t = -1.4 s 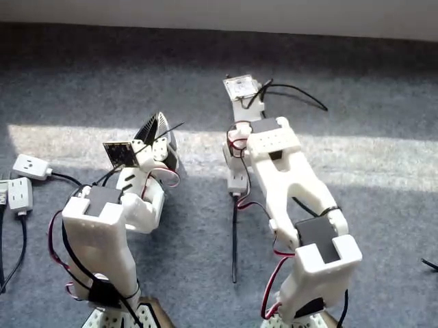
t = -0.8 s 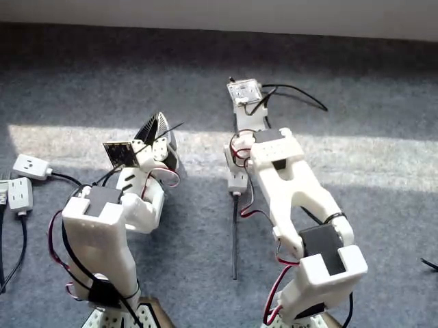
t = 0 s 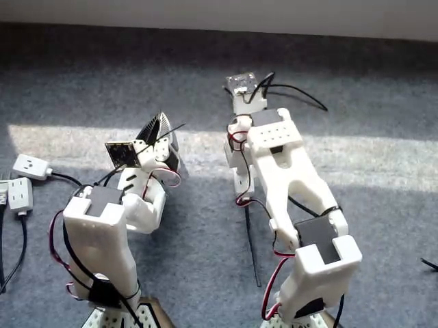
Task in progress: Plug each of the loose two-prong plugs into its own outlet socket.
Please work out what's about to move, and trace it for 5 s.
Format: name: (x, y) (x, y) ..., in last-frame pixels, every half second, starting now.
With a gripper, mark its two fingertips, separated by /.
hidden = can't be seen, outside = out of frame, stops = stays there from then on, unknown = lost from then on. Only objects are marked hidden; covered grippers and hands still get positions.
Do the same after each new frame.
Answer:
white outlet socket with black cord: (244, 179) (246, 180) (248, 181) hidden hidden hidden hidden hidden (266, 105) stops
left gripper: (158, 114)/(162, 112) (158, 114)/(162, 112) (158, 114)/(162, 112) (158, 114)/(162, 112) (159, 115)/(163, 113) (160, 115)/(164, 113) (160, 115)/(165, 113) (160, 115)/(165, 113) (160, 115)/(165, 113) (164, 116)/(168, 114) (168, 116)/(172, 115)
right gripper: (235, 165)/(250, 162) (237, 168)/(252, 164) (239, 170)/(254, 167) (246, 155)/(261, 152) (252, 123)/(267, 120) (251, 97)/(268, 95) (255, 96)/(275, 95) (305, 103)/(326, 105) (370, 113)/(391, 119) outside outside

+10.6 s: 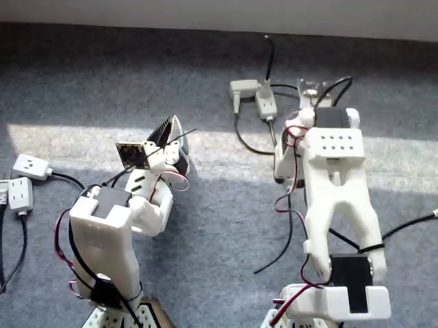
white outlet socket with black cord: (288, 172) (283, 192) (278, 213) (257, 210) (241, 207) (235, 206) (235, 206) hidden (233, 205) (233, 205) hidden
right gripper: (279, 174)/(298, 174) (285, 193)/(306, 193) (291, 211)/(313, 212) (270, 214)/(287, 211) (270, 210)/(286, 208) (276, 205)/(292, 202) (240, 208)/(254, 203) (241, 220)/(253, 215) (264, 214)/(276, 210) (241, 212)/(256, 206) (240, 220)/(256, 214)

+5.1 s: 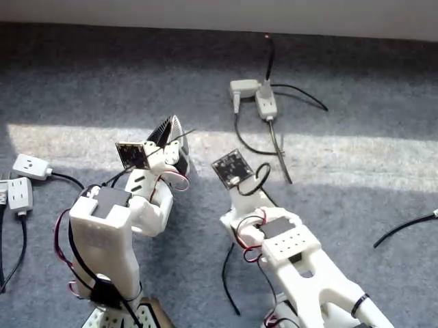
white outlet socket with black cord: hidden hidden (274, 200) (279, 199) (287, 200) stops
left gripper: (170, 117)/(174, 115) (170, 117)/(174, 115) (170, 117)/(174, 115) (170, 117)/(174, 115) (170, 117)/(174, 115) (140, 129)/(153, 124) (101, 145)/(125, 135) (45, 161)/(78, 147) (7, 171)/(40, 163) outside outside
right gripper: (240, 221)/(256, 215) (256, 216)/(271, 212) (272, 211)/(286, 208) (287, 211)/(301, 210) (311, 218)/(324, 218) (322, 222)/(334, 224) (329, 226)/(339, 230) (331, 228)/(342, 233) stops

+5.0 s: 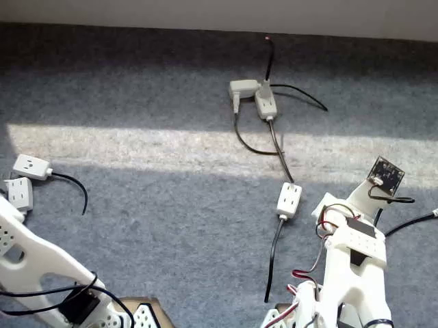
white two-prong plug with black cord: (3, 190) hidden hidden hidden hidden hidden hidden (109, 157) (190, 179) (219, 170) (230, 175)
white outlet socket with black cord: (21, 195) (39, 196) stops
left gripper: outside (0, 188)/(17, 182) (0, 187)/(9, 182) (0, 187)/(10, 182) (0, 179)/(10, 175) (24, 170)/(35, 168) (64, 162)/(77, 163) (103, 154)/(119, 158) (183, 175)/(199, 180) (213, 166)/(229, 172) (223, 171)/(240, 179)
right gripper: (331, 228)/(342, 233) (331, 228)/(342, 233) (331, 228)/(342, 233) (331, 228)/(342, 233) (331, 228)/(342, 233) (331, 228)/(342, 233) (331, 228)/(342, 233) (331, 228)/(342, 233) (331, 228)/(342, 233) (331, 222)/(343, 226) (324, 201)/(339, 206)

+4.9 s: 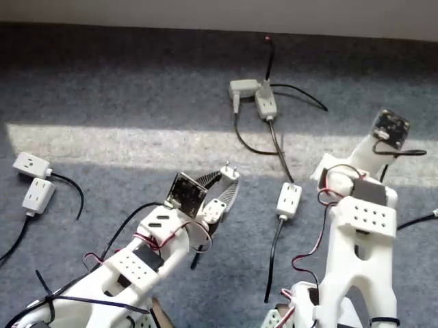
white two-prong plug with black cord: (228, 176) (239, 170) hidden hidden hidden (252, 180) (252, 180) (252, 180) (252, 180) (251, 184) (254, 163)
left gripper: (221, 172)/(237, 180) (231, 167)/(248, 175) (238, 172)/(255, 180) (246, 176)/(261, 184) (246, 176)/(261, 184) (246, 176)/(261, 184) (246, 176)/(261, 184) (246, 176)/(261, 184) (246, 176)/(261, 184) (245, 180)/(259, 188) (248, 159)/(264, 167)
right gripper: (328, 203)/(342, 208) (308, 194)/(327, 196) (283, 196)/(305, 194) (257, 198)/(282, 191) (268, 198)/(294, 193) (276, 197)/(303, 194) (276, 194)/(302, 191) (275, 191)/(302, 189) (302, 149)/(326, 150) (342, 164)/(363, 169) (344, 231)/(359, 240)

